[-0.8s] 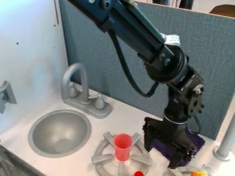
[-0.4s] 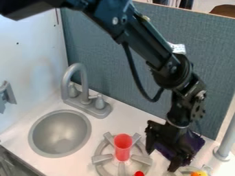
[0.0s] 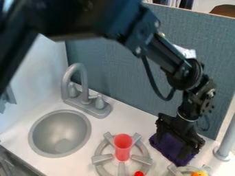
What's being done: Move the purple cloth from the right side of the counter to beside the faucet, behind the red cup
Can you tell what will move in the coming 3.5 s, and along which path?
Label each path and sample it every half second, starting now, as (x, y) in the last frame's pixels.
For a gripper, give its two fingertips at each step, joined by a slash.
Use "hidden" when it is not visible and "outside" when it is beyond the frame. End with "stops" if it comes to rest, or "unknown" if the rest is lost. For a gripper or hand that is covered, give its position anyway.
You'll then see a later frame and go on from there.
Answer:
purple cloth: (177, 144) (177, 144) (177, 144) (177, 143) (174, 141) (160, 129) (132, 120) (120, 117)
black robot gripper: (158, 141)/(180, 159) (158, 137)/(179, 152) (153, 133)/(174, 142) (152, 136)/(172, 148) (150, 136)/(169, 147) (138, 123)/(156, 135) (110, 117)/(129, 126) (94, 119)/(113, 127)

